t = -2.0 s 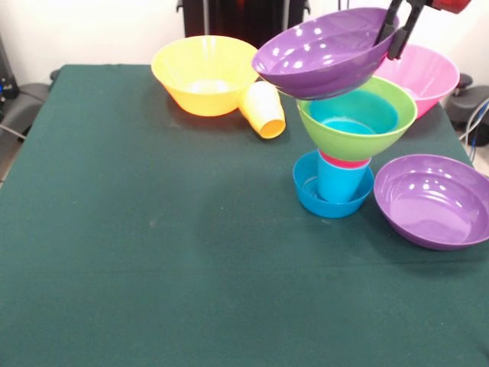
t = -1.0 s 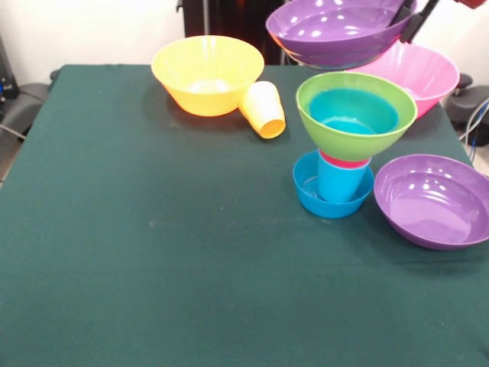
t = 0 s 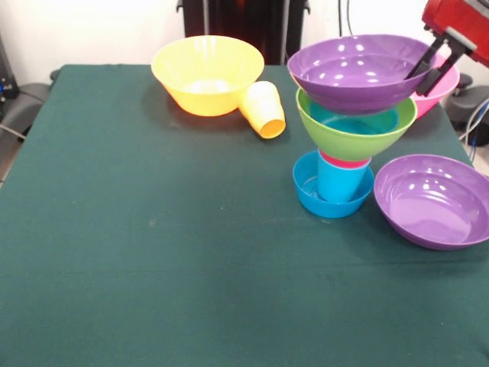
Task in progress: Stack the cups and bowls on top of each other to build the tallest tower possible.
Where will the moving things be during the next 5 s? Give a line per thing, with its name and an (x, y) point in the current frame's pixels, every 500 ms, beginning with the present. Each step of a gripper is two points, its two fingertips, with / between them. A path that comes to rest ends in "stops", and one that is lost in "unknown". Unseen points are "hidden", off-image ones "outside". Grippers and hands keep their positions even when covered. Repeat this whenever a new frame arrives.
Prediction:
purple bowl: (361, 73) (352, 80) (348, 84) (347, 95) (349, 101) (363, 99) (374, 99) (370, 97) (361, 92) (354, 89) (351, 92)
green bowl: (355, 116) (355, 116) (353, 116) (343, 117) (344, 122) (355, 119) (361, 117) (360, 116) (355, 112) (348, 111) (346, 114)
gripper: (414, 89)/(414, 89) (401, 98)/(401, 98) (396, 102)/(396, 102) (393, 117)/(393, 117) (398, 127)/(398, 127) (409, 123)/(409, 123) (424, 120)/(424, 120) (421, 119)/(421, 119) (408, 115)/(408, 115) (396, 112)/(396, 112) (395, 116)/(395, 116)

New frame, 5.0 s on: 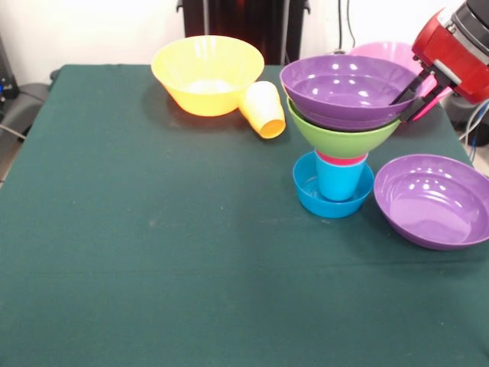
purple bowl: (351, 92) (348, 92) (354, 91) (379, 86) (368, 88) stops
green bowl: (346, 114) (344, 114) (349, 113) (368, 110) (360, 112) stops
gripper: (395, 116)/(395, 116) (392, 116)/(392, 116) (391, 116)/(391, 116) (403, 129)/(379, 104) (403, 129)/(379, 104) (402, 129)/(378, 103) (395, 130)/(371, 104) (390, 130)/(366, 104) (394, 128)/(369, 102) (398, 128)/(372, 102) (404, 133)/(376, 106)

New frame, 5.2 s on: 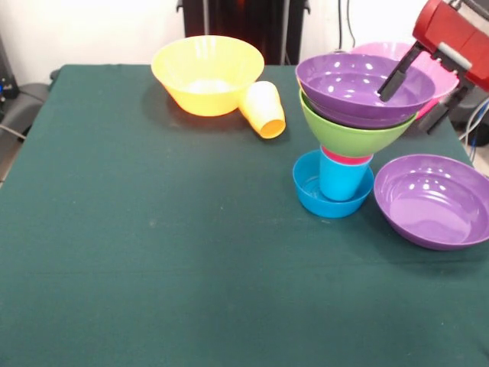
gripper: (411, 132)/(382, 105) (441, 103)/(406, 76) (467, 31)/(430, 3) outside outside outside outside (296, 9)/outside (285, 28)/(253, 19) (288, 38)/(257, 29) (290, 44)/(259, 36)

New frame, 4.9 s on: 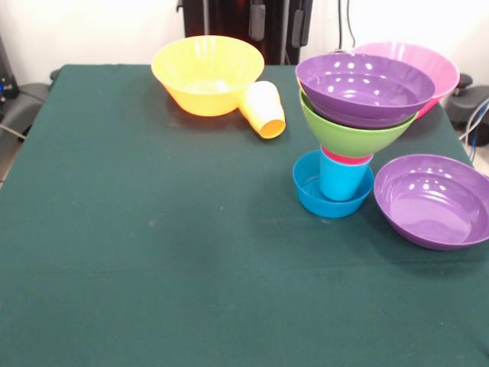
gripper: (290, 44)/(259, 36) (293, 39)/(263, 32) (297, 26)/(268, 20) (295, 18)/(266, 13) (279, 16)/(251, 10) (266, 12)/(237, 7) (248, 13)/(220, 8) (236, 22)/(208, 17) (223, 32)/(195, 28) (204, 46)/(177, 43) (202, 62)/(174, 60)

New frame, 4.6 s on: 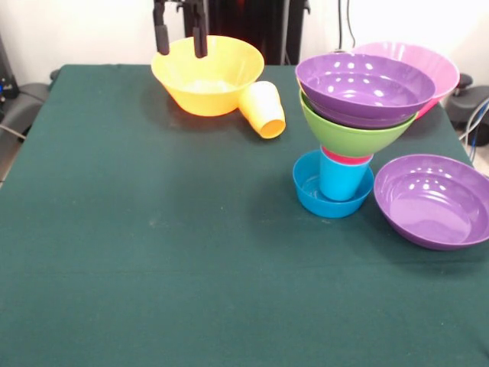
gripper: (202, 49)/(175, 45) (204, 66)/(176, 64) (210, 76)/(183, 75) (181, 65)/(155, 64) (148, 46)/(120, 46) (136, 39)/(107, 39) (150, 39)/(122, 40) (171, 49)/(144, 50) (181, 66)/(155, 69) (185, 75)/(159, 78) (186, 77)/(161, 80)

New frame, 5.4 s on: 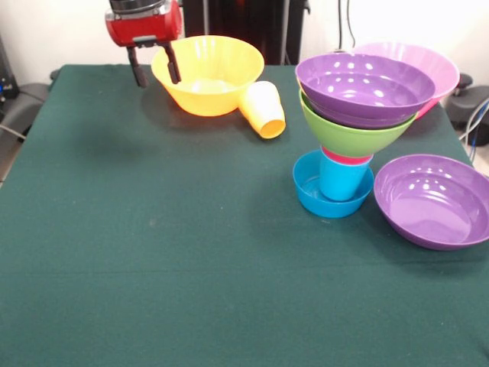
gripper: (183, 75)/(158, 78) (186, 71)/(162, 74) (191, 70)/(168, 73) (190, 73)/(167, 76) (192, 73)/(169, 76) (194, 73)/(172, 76) (190, 73)/(169, 75) (186, 75)/(164, 77) (184, 81)/(162, 83) (190, 83)/(169, 86) (190, 83)/(169, 86)

